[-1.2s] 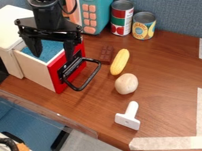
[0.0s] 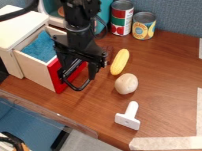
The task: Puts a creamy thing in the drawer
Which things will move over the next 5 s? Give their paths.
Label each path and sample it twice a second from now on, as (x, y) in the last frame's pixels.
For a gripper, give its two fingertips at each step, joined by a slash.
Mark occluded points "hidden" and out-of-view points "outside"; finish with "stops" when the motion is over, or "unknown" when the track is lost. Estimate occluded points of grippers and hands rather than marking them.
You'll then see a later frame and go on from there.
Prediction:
cream potato: (127, 84) (127, 84) (127, 84) (127, 84) (127, 84) (127, 84) (126, 84) (124, 85) (120, 76) (112, 54) (89, 40)
black robot gripper: (66, 70)/(92, 80) (81, 75)/(105, 85) (92, 75)/(116, 85) (98, 77)/(122, 86) (104, 76)/(127, 86) (109, 77)/(133, 86) (112, 79)/(135, 89) (112, 83)/(134, 91) (109, 76)/(130, 81) (98, 55)/(121, 58) (75, 41)/(99, 42)

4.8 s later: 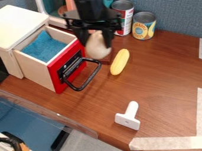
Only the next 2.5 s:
cream potato: (98, 45) (75, 32) (59, 30) (56, 38) (53, 45) (50, 53)
black robot gripper: (85, 46)/(109, 48) (61, 34)/(84, 34) (45, 32)/(68, 32) (40, 36)/(63, 35) (34, 40)/(58, 39) (28, 43)/(52, 43)

